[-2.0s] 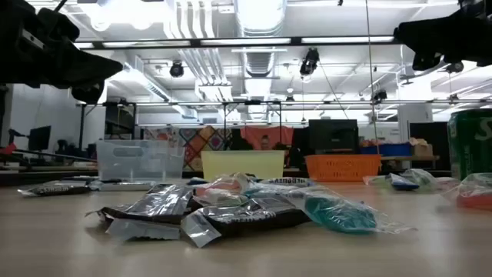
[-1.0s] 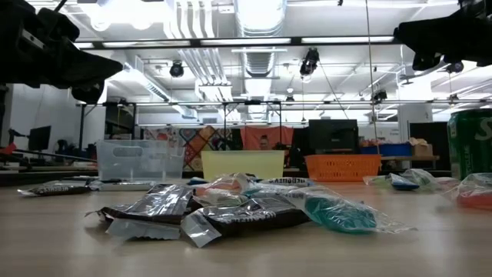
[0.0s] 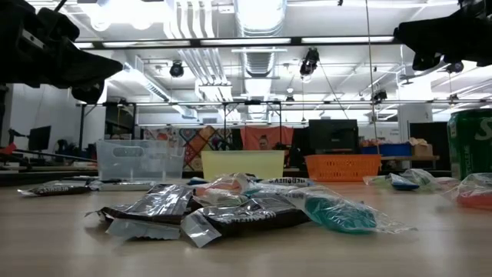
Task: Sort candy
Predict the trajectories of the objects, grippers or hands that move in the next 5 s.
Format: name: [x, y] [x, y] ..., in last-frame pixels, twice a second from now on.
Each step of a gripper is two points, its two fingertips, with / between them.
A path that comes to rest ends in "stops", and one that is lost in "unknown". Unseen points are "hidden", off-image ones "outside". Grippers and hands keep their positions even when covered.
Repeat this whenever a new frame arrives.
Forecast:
white Hershey's bar: [125, 185] [125, 185] [125, 185] [125, 185] [125, 185] [126, 184] [128, 179] [130, 174] [135, 169] [148, 165] [156, 173]
robot's left gripper: [119, 65]/[119, 65] outside [123, 14]/[123, 14] [147, 64]/[147, 64] [135, 140]/[134, 140] [138, 178]/[131, 184] [133, 193]/[128, 197] [134, 189]/[132, 190] [154, 150]/[153, 150] [172, 125]/[172, 125] [167, 125]/[167, 125]
robot's right gripper: [395, 43]/[391, 45] [381, 42]/[381, 46] [363, 34]/[364, 38] [358, 35]/[359, 39] [354, 44]/[355, 47] [351, 54]/[352, 57] stops

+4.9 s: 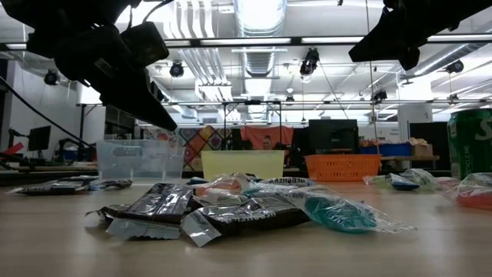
white Hershey's bar: [214, 185] [214, 185] [214, 185] [214, 185] [213, 183] [212, 172] [202, 142] [161, 110] [139, 126] [137, 159] [136, 176]
robot's left gripper: [170, 126]/[170, 126] [181, 121]/[180, 119] [208, 171]/[205, 170] [204, 194]/[204, 194] [200, 197]/[200, 197] [196, 167]/[196, 167] [194, 126]/[194, 126] [143, 99]/[143, 99] [130, 120]/[130, 120] [132, 121]/[136, 122] [157, 86]/[159, 84]

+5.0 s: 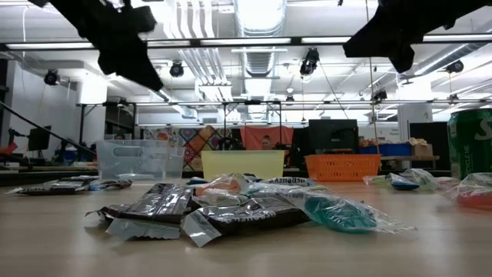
yellow-green wrapped candy: [419, 178] [419, 178] [419, 178] [419, 178] [419, 178] [419, 178] [419, 179] [421, 181] [422, 182] [411, 173] [340, 120]
robot's left gripper: [157, 86]/[159, 84] [153, 54]/[151, 48] [154, 64]/[153, 59] [157, 84]/[156, 81] [158, 86]/[158, 84] [158, 86]/[158, 84] [159, 86]/[158, 84] [159, 86]/[159, 84] [159, 86]/[159, 84] [159, 86]/[159, 84] [162, 81]/[163, 79]
robot's right gripper: [343, 52]/[344, 56] [327, 84]/[328, 86] [324, 124]/[327, 122] [359, 138]/[370, 141] [393, 165]/[406, 163] [392, 165]/[406, 163] [438, 168]/[451, 163] [415, 171]/[429, 166] [424, 184]/[431, 180] [417, 172]/[417, 172] [328, 111]/[328, 111]

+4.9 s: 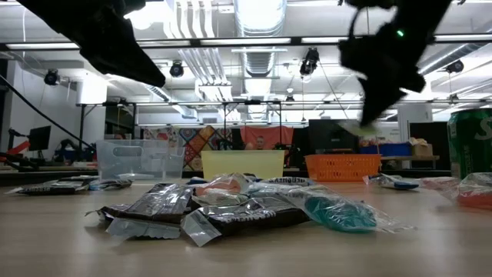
yellow-green wrapped candy: [360, 129] [263, 85] [264, 143] hidden hidden hidden hidden hidden hidden hidden hidden
brown Hershey's bar: [71, 184] [71, 184] [71, 184] [71, 184] [71, 184] [71, 184] [71, 184] [71, 184] [78, 184] [83, 180] [105, 138]
brown Hershey's bar: [46, 189] [46, 189] [46, 189] [46, 189] [46, 189] [46, 189] [46, 189] [46, 189] [42, 189] [32, 192] [32, 192]
robot's left gripper: [161, 83]/[162, 80] [163, 80]/[164, 77] [163, 80]/[163, 77] [163, 80]/[163, 77] [134, 99]/[133, 91] [80, 148]/[87, 145] [69, 171]/[81, 172] [67, 178]/[84, 182] [72, 182]/[81, 184] [77, 175]/[77, 175] [98, 124]/[98, 124]
robot's right gripper: [355, 125]/[355, 125] [262, 87]/[262, 87] [266, 137]/[266, 137] [261, 129]/[268, 129] [259, 87]/[265, 95] [271, 76]/[274, 85] [271, 80]/[274, 89] [271, 86]/[274, 94] stops

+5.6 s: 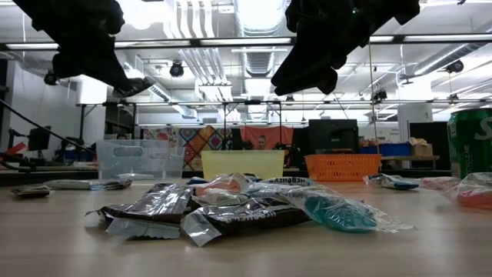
brown Hershey's bar: [132, 87] [174, 75] [210, 71] [224, 93] [233, 98] [238, 94] [241, 95] [247, 99] [252, 103] [304, 138] hidden
robot's left gripper: [127, 87]/[127, 87] [182, 58]/[182, 58] [204, 70]/[204, 70] [217, 104]/[217, 104] [229, 99]/[229, 99] [233, 96]/[233, 95] [242, 88]/[242, 88] [245, 91]/[245, 91] [243, 96]/[246, 91] [235, 112]/[241, 100] [229, 118]/[235, 108]
robot's right gripper: [273, 85]/[275, 93] [267, 80]/[269, 86] [260, 83]/[263, 85] [266, 87]/[270, 92] [252, 61]/[256, 73] [244, 75]/[247, 89] [242, 83]/[244, 95] [244, 85]/[244, 89] [249, 92]/[249, 93] [307, 135]/[307, 135] [332, 142]/[337, 142]

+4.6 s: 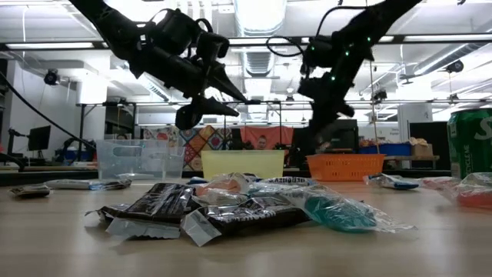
pink wrapped candy: [221, 181] [221, 181] [221, 181] [221, 181] [221, 181] [221, 181] [221, 181] [225, 161] [227, 129] [218, 126] hidden
robot's left gripper: [235, 111]/[240, 99] [229, 118]/[235, 107] [215, 132]/[219, 122] [206, 135]/[213, 127] [221, 143]/[232, 133] [213, 174]/[225, 170] [213, 179]/[221, 177] [221, 168]/[221, 168] [228, 98]/[228, 98] [216, 122]/[216, 122] [217, 126]/[221, 125]
robot's right gripper: [315, 134]/[316, 134] [331, 142]/[338, 141] [317, 110]/[322, 116] [339, 88]/[344, 98] [330, 91]/[336, 101] [332, 96]/[337, 105] [332, 96]/[337, 105] [332, 96]/[337, 105] [329, 97]/[334, 103] [322, 91]/[327, 97] [321, 90]/[326, 97]

